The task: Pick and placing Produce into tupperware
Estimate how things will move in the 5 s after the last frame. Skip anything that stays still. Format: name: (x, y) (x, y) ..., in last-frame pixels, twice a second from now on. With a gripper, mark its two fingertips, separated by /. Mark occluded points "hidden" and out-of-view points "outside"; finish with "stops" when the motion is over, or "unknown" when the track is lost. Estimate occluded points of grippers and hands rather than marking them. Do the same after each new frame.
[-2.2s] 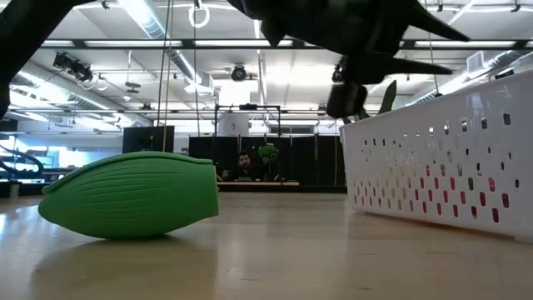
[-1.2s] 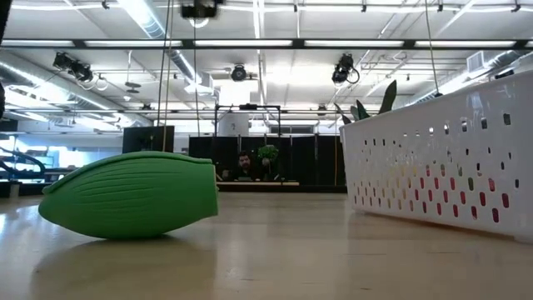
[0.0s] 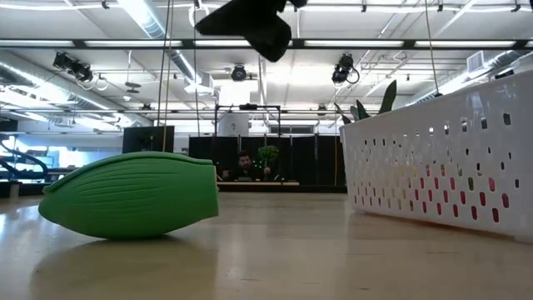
robot's left gripper: outside (94, 23)/(87, 10) (89, 30)/(83, 18) (90, 29)/(86, 18) (91, 28)/(88, 18) (94, 28)/(92, 17) stops
robot's right gripper: outside/(199, 24) (186, 33)/(192, 75) (177, 50)/(185, 95) (172, 75)/(185, 114) (131, 39)/(148, 95) outside/(68, 66) (118, 61)/(133, 109) (130, 137)/(148, 156) (131, 168)/(151, 180) (126, 184)/(148, 194) (113, 220)/(141, 217)

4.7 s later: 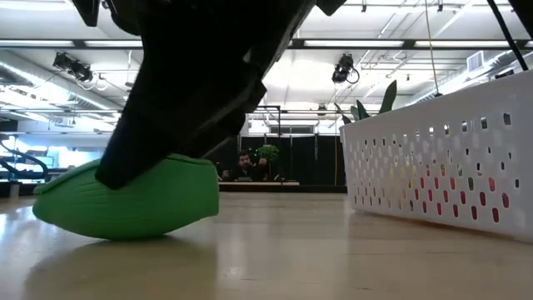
green toy corn in husk: (127, 197) (127, 196) (147, 175) (231, 122) (371, 63) (490, 44) (517, 155) (515, 159) (515, 173) (516, 186) (516, 192)
robot's left gripper: (94, 28)/(92, 18) (99, 28)/(97, 19) (100, 29)/(98, 19) (101, 29)/(99, 19) (113, 26)/(112, 16) (124, 25)/(125, 15) (127, 25)/(127, 13) (143, 25)/(148, 13) (131, 18)/(136, 8) outside outside
robot's right gripper: (112, 176)/(140, 187) (107, 227)/(138, 221) (108, 216)/(140, 220) (211, 109)/(226, 133) (376, 48)/(379, 63) (528, 56)/(522, 72) outside (522, 128)/(513, 140) outside/(511, 39) outside outside

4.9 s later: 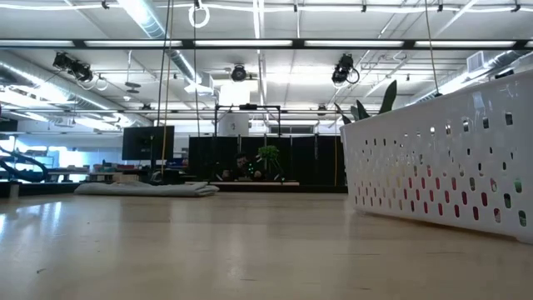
robot's left gripper: outside outside outside outside outside (167, 15)/outside outside outside (134, 12)/outside (134, 21)/(126, 4) (135, 42)/(126, 24)
robot's right gripper: outside outside outside outside/(445, 10) outside/(441, 19) outside/(431, 33) stops

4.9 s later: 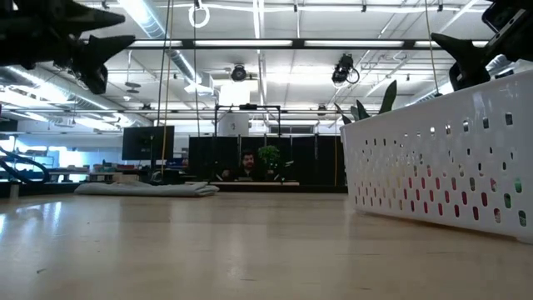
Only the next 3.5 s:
robot's left gripper: (135, 37)/(125, 18) (131, 83)/(124, 68) stops
robot's right gripper: outside/(431, 36) (462, 24)/(431, 64) (463, 29)/(432, 69) stops

